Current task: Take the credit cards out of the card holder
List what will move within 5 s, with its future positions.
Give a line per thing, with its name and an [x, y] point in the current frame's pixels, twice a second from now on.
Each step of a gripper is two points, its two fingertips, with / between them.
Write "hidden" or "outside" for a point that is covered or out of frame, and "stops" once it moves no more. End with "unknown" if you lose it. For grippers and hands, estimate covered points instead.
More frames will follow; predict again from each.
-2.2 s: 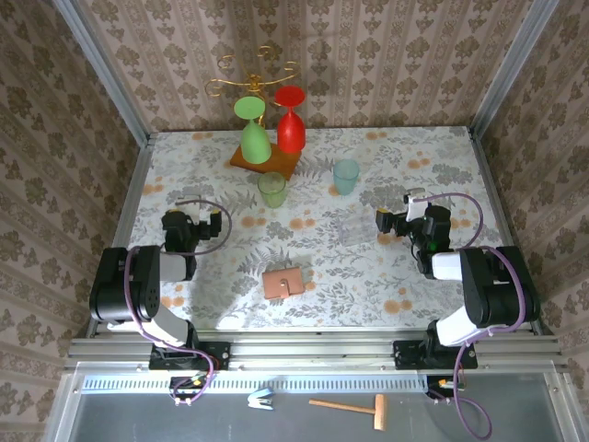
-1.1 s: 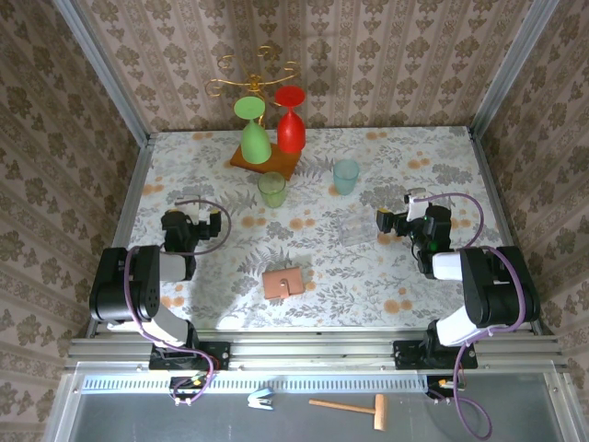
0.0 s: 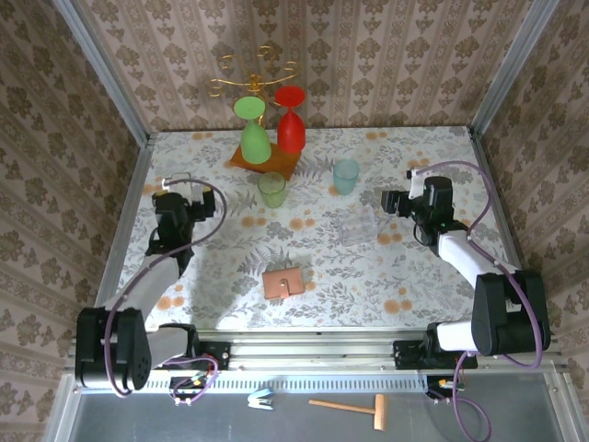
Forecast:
clear plastic tray: [357, 227] [357, 227] [357, 227] [357, 227] [357, 227] [357, 227] [357, 227] [356, 226] [355, 226] [349, 226] [329, 226]
robot's left gripper: [169, 192]/[204, 189] [176, 194]/[211, 190] [168, 209]/[203, 205] [153, 212]/[188, 204] stops
robot's right gripper: [386, 192]/[410, 191] [379, 203]/[393, 205] [373, 211]/[379, 212] [369, 210]/[374, 210] [368, 210]/[372, 210] [370, 211]/[374, 210] [370, 206]/[375, 206] [370, 210]/[373, 210] [369, 210]/[372, 210] [366, 211]/[366, 211] [346, 213]/[346, 213]

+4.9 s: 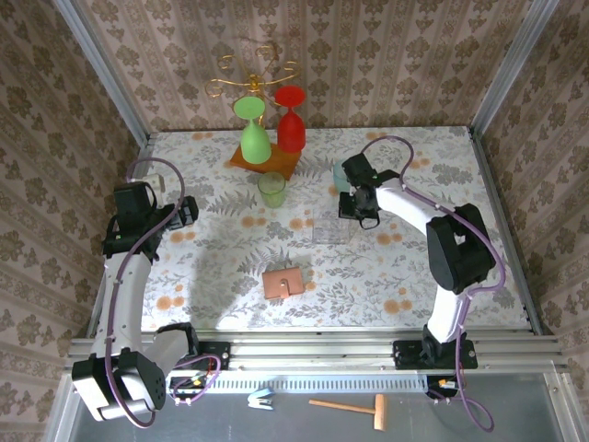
robot's left gripper: [155, 212]/[189, 204] [155, 212]/[190, 204] [157, 212]/[191, 204] [157, 213]/[191, 205] [160, 213]/[193, 205] [213, 217]/[240, 215] [267, 251]/[281, 250] [274, 262]/[282, 261] [271, 271]/[280, 269] [275, 275]/[283, 272] [283, 283]/[291, 281]
robot's right gripper: [349, 214]/[349, 214] [343, 213]/[346, 213] [343, 212]/[345, 213] [341, 210]/[343, 210] [338, 211]/[343, 211] [343, 213]/[352, 214] [311, 276]/[315, 276] [293, 302]/[296, 302] [297, 294]/[298, 294] [302, 276]/[304, 276] [309, 283]/[312, 283]

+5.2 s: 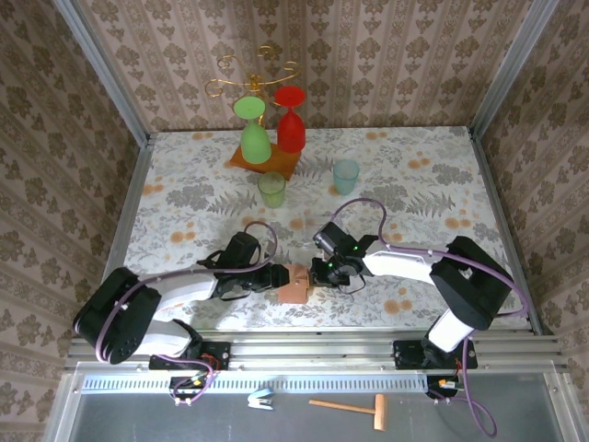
robot's left gripper: [281, 282]/[290, 279] [271, 269]/[279, 265] [251, 256]/[258, 250] [248, 256]/[255, 250] [247, 257]/[255, 251] [258, 260]/[265, 255] [274, 261]/[281, 256] [256, 248]/[263, 242] [247, 245]/[254, 239] stops
robot's right gripper: [312, 283]/[315, 283] [303, 273]/[308, 271] [302, 286]/[305, 276] [301, 288]/[301, 272] [298, 288]/[298, 275] [297, 283]/[297, 281] [300, 285]/[300, 280] [297, 279]/[306, 268] [290, 275]/[310, 271] [296, 278]/[313, 275] [310, 282]/[317, 281]

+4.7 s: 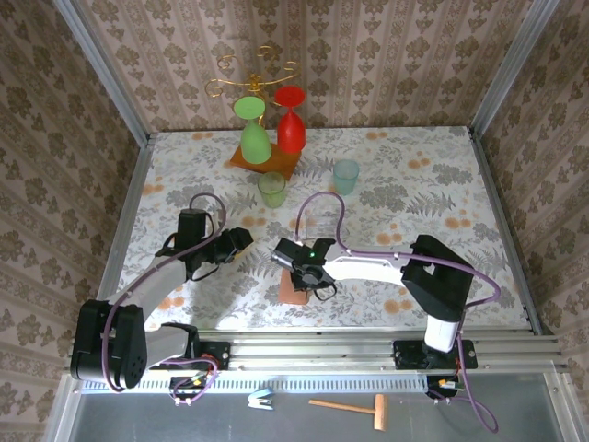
pink leather card holder: [294, 285] [293, 285] [301, 280] [295, 273] [275, 257] [284, 260] [296, 269] [303, 275] stops
red credit card: hidden hidden hidden [288, 273] [270, 255] [281, 255] [290, 261] [294, 270] [296, 272] stops
robot's left gripper: [247, 246]/[254, 239] [251, 248]/[258, 241] [255, 241]/[262, 235] [254, 239]/[262, 233] [249, 239]/[257, 234] [261, 249]/[269, 244] [286, 260]/[293, 257] [296, 265]/[303, 262] stops
robot's right gripper: [302, 281]/[316, 279] [313, 281]/[316, 281] [311, 268]/[312, 268] [299, 257]/[299, 257] [286, 240]/[286, 240] [315, 267]/[316, 267] [324, 286]/[324, 286] [335, 285]/[335, 285] [336, 282]/[337, 282] [342, 278]/[342, 278] [341, 277]/[353, 276]

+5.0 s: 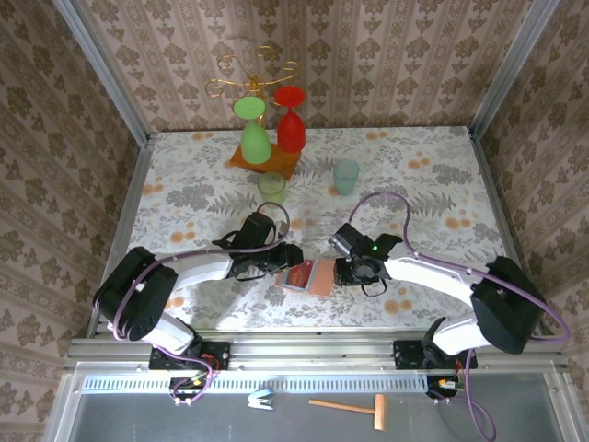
robot's left gripper: [297, 262]/[304, 259] [294, 261]/[301, 258] [288, 262]/[295, 259] [288, 267]/[295, 264] [282, 264]/[289, 261] [280, 265]/[288, 262] [288, 260]/[296, 257] [289, 273]/[296, 270] [285, 275]/[293, 271] [285, 271]/[291, 268] [287, 265]/[293, 261]
robot's right gripper: [341, 277]/[353, 276] [320, 268]/[327, 268] [306, 277]/[309, 277] [318, 282]/[320, 282] [312, 287]/[313, 287] [317, 294]/[317, 293] [326, 286]/[326, 285] [320, 283]/[320, 283] [314, 285]/[314, 285] [309, 284]/[310, 284] [310, 278]/[311, 279]

